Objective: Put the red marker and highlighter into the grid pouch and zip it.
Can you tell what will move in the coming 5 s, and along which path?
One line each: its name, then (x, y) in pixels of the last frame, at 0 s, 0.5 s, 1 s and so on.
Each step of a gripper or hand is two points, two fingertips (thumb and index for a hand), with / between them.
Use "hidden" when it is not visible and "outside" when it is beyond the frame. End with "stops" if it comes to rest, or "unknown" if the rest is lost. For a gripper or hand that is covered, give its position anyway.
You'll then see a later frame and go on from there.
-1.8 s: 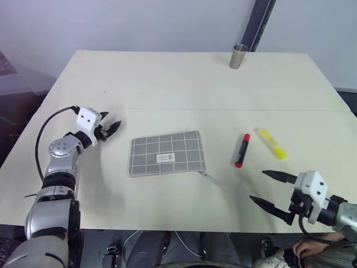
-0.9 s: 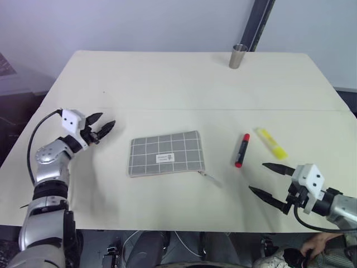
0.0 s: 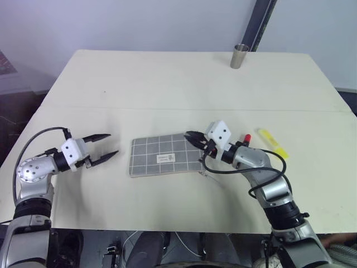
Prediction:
gray grid pouch: (166, 154) (164, 153) (166, 149) (167, 142) (167, 135) (167, 130) (174, 130) (188, 132) (191, 128) (186, 126) (186, 127)
left gripper: (111, 135)/(119, 151) (132, 153)/(135, 171) (142, 154)/(138, 164) (144, 151)/(139, 158) (145, 145)/(141, 152) (145, 141)/(142, 148) (153, 139)/(150, 146) (167, 136)/(164, 143) (170, 133)/(167, 140) (165, 133)/(162, 139) (165, 134)/(161, 140)
right gripper: (186, 132)/(184, 136) (194, 144)/(192, 147) (201, 146)/(199, 149) (212, 132)/(201, 146) (212, 132)/(196, 149) (203, 140)/(193, 147) (184, 143)/(181, 145) (163, 146)/(162, 149) (167, 140)/(164, 160) (209, 134)/(193, 155) (262, 137)/(242, 144)

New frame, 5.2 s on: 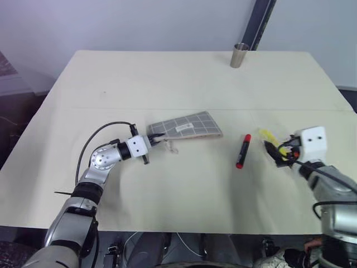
gray grid pouch: (186, 127) (188, 128) (188, 127) (193, 128) (196, 132) (200, 132) (200, 133) (199, 131) (191, 130) stops
red and black marker: (243, 151) (243, 151) (243, 151) (243, 151) (243, 151) (243, 151) (243, 151) (243, 151) (243, 151) (246, 147) (244, 142)
yellow highlighter: (272, 143) (272, 143) (273, 123) (233, 152) (231, 153) (226, 145) (205, 142) hidden hidden hidden hidden
left gripper: (165, 134)/(162, 141) (167, 134)/(163, 141) (166, 133)/(163, 140) (172, 133)/(168, 140) (176, 136)/(171, 143) (178, 136)/(173, 143) (179, 135)/(174, 142) (177, 134)/(172, 142) (169, 133)/(165, 140) stops
right gripper: (283, 140)/(264, 140) (289, 147)/(271, 149) (282, 130)/(272, 135) (247, 155)/(241, 165) (244, 154)/(238, 164) (236, 145)/(232, 155) (212, 135)/(209, 149) (222, 131)/(208, 154) (249, 148)/(228, 160) (250, 148)/(236, 150) (250, 145)/(244, 149)
human hand: (305, 245)/(306, 252) outside outside (284, 246)/(286, 256) (279, 251)/(277, 257) (283, 251)/(280, 257) (283, 250)/(280, 255) (283, 250)/(280, 255) (285, 251)/(281, 257) outside outside

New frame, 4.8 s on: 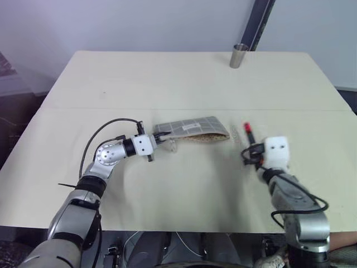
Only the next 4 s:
gray grid pouch: (193, 130) (194, 130) (197, 132) (202, 135) (204, 140) (209, 137) (215, 135) (208, 137) (202, 141)
red and black marker: (252, 141) (231, 145) (226, 145) (204, 140) (206, 139) hidden hidden hidden hidden
left gripper: (171, 132)/(167, 140) (172, 132)/(168, 140) (177, 134)/(172, 142) (183, 133)/(177, 141) (181, 138)/(175, 145) (188, 133)/(183, 141) (195, 129)/(190, 138) (181, 125)/(178, 141) (162, 121)/(166, 147)
right gripper: (257, 144)/(250, 146) (239, 147)/(234, 154) (233, 145)/(230, 151) (197, 136)/(196, 141) (211, 130)/(194, 156) (199, 134)/(187, 150) (186, 138)/(180, 144) (218, 142)/(209, 147) (252, 151)/(233, 162)
human hand: outside (284, 250)/(282, 256) (282, 252)/(281, 258) (283, 252)/(282, 259) (282, 256)/(284, 265) outside outside outside (280, 243)/(278, 250)

